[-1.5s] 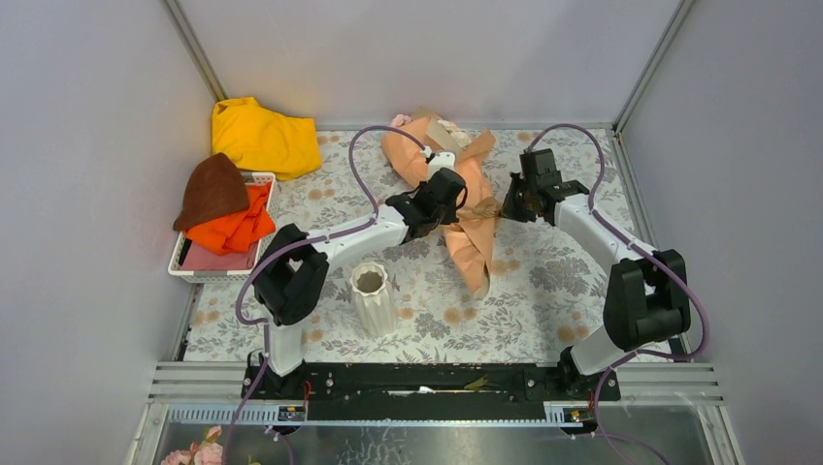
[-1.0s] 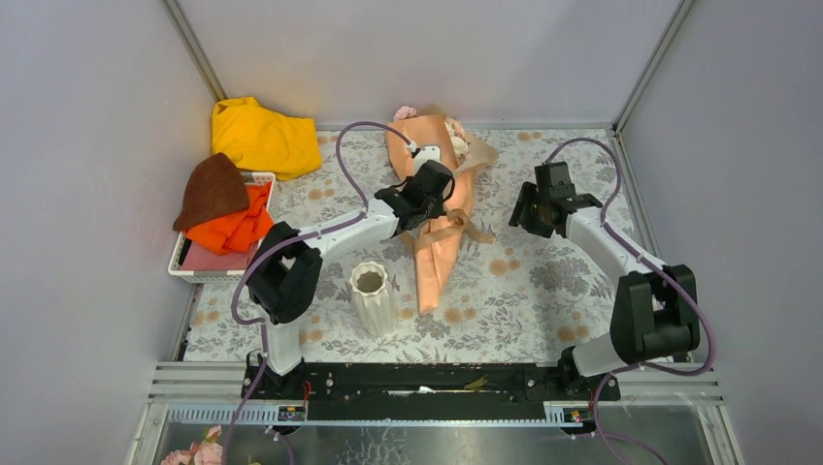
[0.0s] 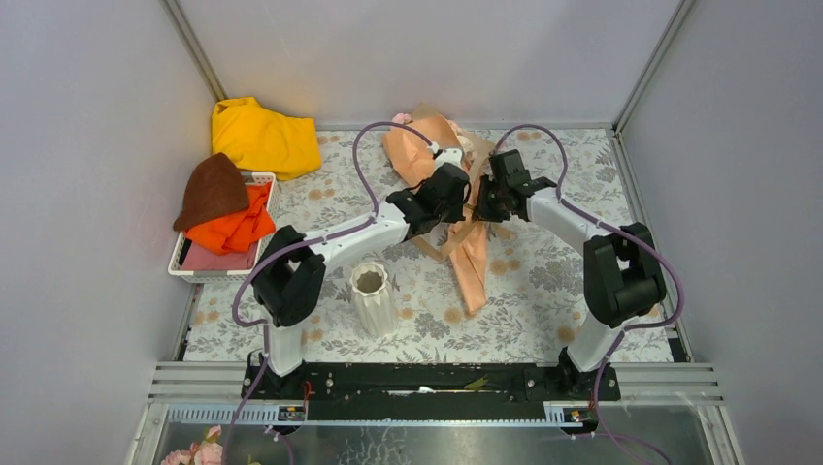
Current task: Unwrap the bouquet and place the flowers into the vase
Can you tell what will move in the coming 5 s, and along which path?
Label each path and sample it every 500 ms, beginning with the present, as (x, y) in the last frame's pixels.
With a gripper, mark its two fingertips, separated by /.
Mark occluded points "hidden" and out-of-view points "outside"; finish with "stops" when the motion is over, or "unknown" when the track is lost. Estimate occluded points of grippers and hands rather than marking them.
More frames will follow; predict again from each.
peach and tan wrapping paper: (446, 194) (442, 189) (437, 185) (434, 181) (435, 182) (436, 184) (438, 179) (436, 165) (435, 164) (438, 164) (445, 167)
tan ribbon: (460, 232) (463, 227) (465, 222) (467, 220) (470, 229) (472, 237) (472, 230) (463, 216) stops
white rose stem: (460, 184) hidden hidden hidden hidden hidden hidden hidden (463, 167) (463, 167) hidden
robot's left gripper: (455, 205)/(455, 205) (443, 198)/(443, 198) (422, 180)/(422, 180) (398, 170)/(398, 170) (408, 180)/(408, 180) (432, 172)/(432, 172) (431, 169)/(431, 169) (386, 162)/(386, 162) (375, 176)/(375, 176) (373, 181)/(373, 181) (382, 172)/(382, 172)
robot's right gripper: (474, 216)/(479, 217) (489, 212)/(489, 213) (516, 226)/(519, 226) (525, 233)/(535, 235) (501, 200)/(521, 205) (447, 213)/(466, 214) (455, 198)/(456, 198) (470, 197)/(479, 199) (475, 200)/(493, 204) (478, 202)/(494, 208) (487, 198)/(504, 203)

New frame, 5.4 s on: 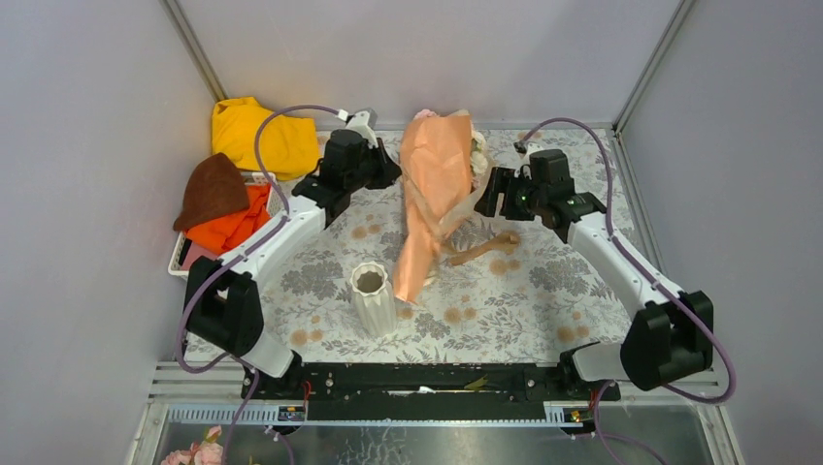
peach and tan wrapping paper: (437, 190) (435, 190) (447, 191) (450, 190) (449, 189) (423, 188) (421, 186) (449, 209) stops
tan ribbon: (454, 231) (451, 235) (465, 239) (467, 240) (468, 236) (466, 228) (464, 227) (430, 170) (397, 172) (371, 198) (366, 218)
white rose stem: (460, 186) (457, 186) hidden (467, 182) (466, 181) (446, 176) (445, 176) (452, 203) stops
robot's left gripper: (399, 168)/(399, 168) (420, 173)/(420, 173) (432, 166)/(432, 166) (431, 166)/(431, 166) (426, 167)/(426, 167) (426, 174)/(426, 174) (425, 177)/(425, 177) (425, 178)/(425, 178) (394, 167)/(394, 167) (334, 179)/(347, 175) (322, 190)/(343, 182)
robot's right gripper: (476, 207)/(501, 209) (461, 217)/(474, 217) (440, 241)/(457, 239) (447, 235)/(466, 233) (451, 228)/(451, 228) (451, 195)/(451, 195) (446, 193)/(447, 193) (441, 172)/(443, 171) (422, 160)/(425, 159) (377, 135)/(401, 132) (436, 183)/(457, 178)

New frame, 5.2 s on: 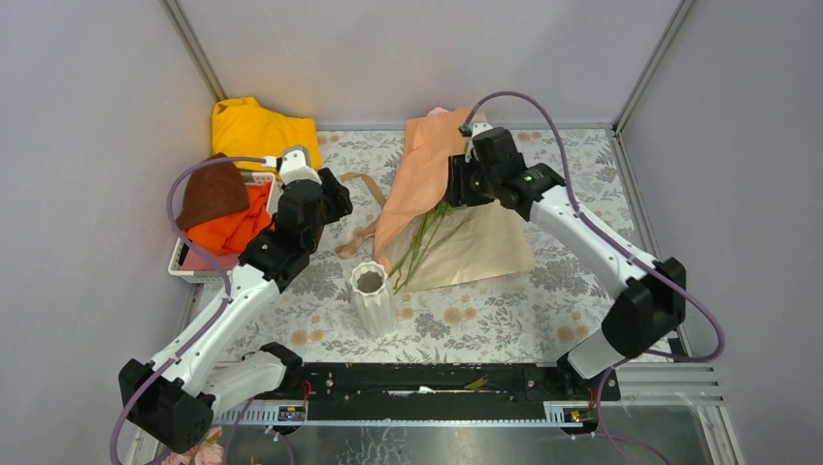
peach and tan wrapping paper: (450, 209) (447, 207) (443, 205) (437, 205) (429, 206) (418, 207) stops
tan ribbon: (364, 215) (359, 226) (353, 237) (351, 240) (350, 241) hidden hidden hidden hidden hidden hidden
white rose stem: (455, 199) (455, 199) (455, 199) (455, 199) (455, 199) (456, 197) (457, 193) (457, 193) (450, 193) (440, 168) (426, 157)
robot's left gripper: (327, 195)/(346, 188) (341, 187)/(361, 185) (356, 169)/(379, 170) (402, 165)/(422, 170) (376, 196)/(392, 197) (355, 228)/(369, 227) (345, 195)/(361, 192) (341, 201)/(358, 198) (346, 203)/(363, 200) (363, 200)/(382, 200) (407, 209)/(421, 213)
robot's right gripper: (446, 198)/(462, 195) (431, 208)/(445, 207) (380, 151)/(394, 150) (441, 154)/(457, 155) (466, 172)/(486, 174) (444, 213)/(460, 214) (439, 233)/(452, 234) (433, 231)/(446, 232) (434, 233)/(436, 234) (445, 216)/(445, 216) (426, 224)/(426, 224)

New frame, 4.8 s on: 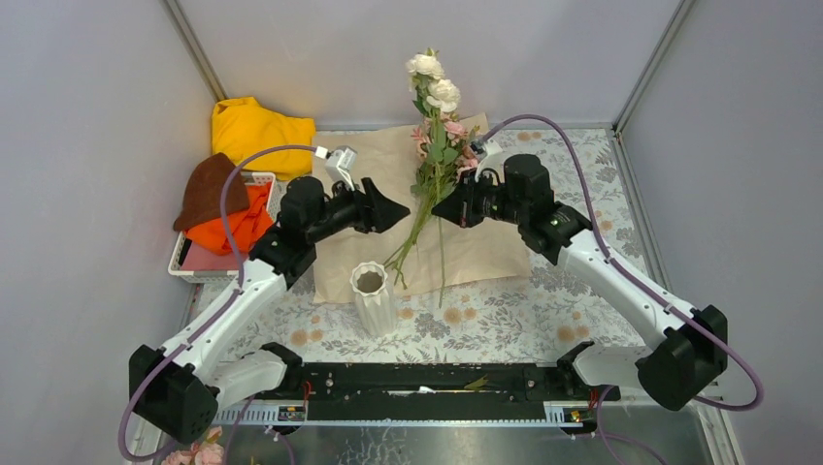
white rose stem: (436, 145) (405, 180) (387, 178) (330, 124) (225, 155) (189, 202) (288, 181) (317, 175) (335, 187) (349, 206) (343, 209)
robot's left gripper: (394, 206)/(410, 208) (414, 206)/(424, 213) (416, 209)/(416, 209) (379, 156)/(379, 156) (292, 172)/(292, 172) (271, 201)/(271, 201) (337, 211)/(337, 211) (354, 210)/(369, 216) (338, 206)/(362, 214) (326, 207)/(348, 217) (330, 207)/(347, 224)
robot's right gripper: (434, 209)/(434, 209) (419, 247)/(419, 247) (414, 264)/(416, 261) (410, 258)/(429, 240) (422, 237)/(448, 221) (420, 234)/(447, 220) (420, 224)/(451, 213) (416, 225)/(433, 223) (410, 222)/(419, 221) (423, 227)/(423, 227) (447, 214)/(447, 214)

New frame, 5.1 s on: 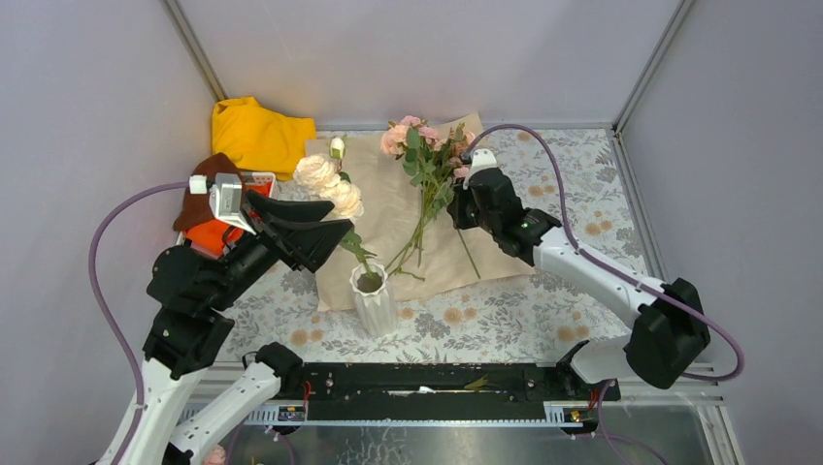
peach rose stem: (426, 177) (441, 205) (439, 229) (441, 238) (445, 235) (439, 204) (433, 173) (417, 161) (362, 183) (311, 208) (264, 211)
robot's left gripper: (336, 204)/(353, 220) (315, 199)/(332, 217) (277, 190)/(300, 208) (301, 202)/(324, 214) (294, 204)/(318, 213) (269, 208)/(294, 217) (330, 204)/(350, 221) (355, 208)/(369, 235) (355, 211)/(367, 240) (350, 213)/(360, 240) (335, 229)/(335, 229)
robot's right gripper: (451, 208)/(451, 208) (468, 208)/(468, 208) (464, 200)/(468, 198) (461, 263)/(473, 260) (463, 265)/(463, 265) (467, 232)/(467, 232) (465, 228)/(465, 228) (436, 245)/(436, 245) (388, 274)/(388, 274) (358, 287)/(358, 287) (341, 293)/(342, 278)

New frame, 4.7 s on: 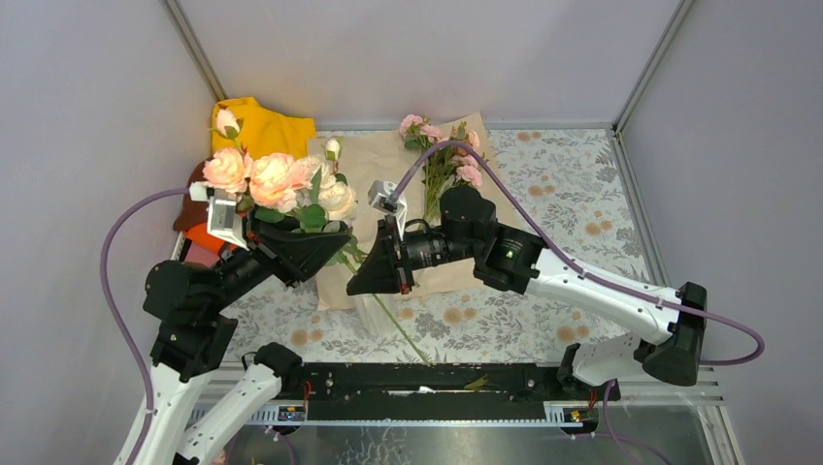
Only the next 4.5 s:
peach rose stem: (297, 215) (236, 208) (207, 198) (208, 194) (267, 200) (282, 209) (298, 213) (310, 223) (322, 233) (320, 233)
robot's left gripper: (349, 225)/(352, 232) (311, 225)/(311, 225) (278, 204)/(278, 204) (283, 197)/(283, 197) (322, 215)/(322, 215) (332, 228)/(332, 228) (344, 233)/(345, 234) (336, 231)/(352, 245) (327, 230)/(346, 247) (303, 227)/(326, 241)
robot's right gripper: (347, 288)/(347, 288) (342, 294)/(346, 267) (413, 249)/(439, 216) (432, 242)/(464, 214) (437, 235)/(472, 212) (431, 225)/(472, 209) (435, 214)/(474, 207) (437, 221)/(472, 218) (429, 237)/(446, 236) (419, 242)/(428, 241)

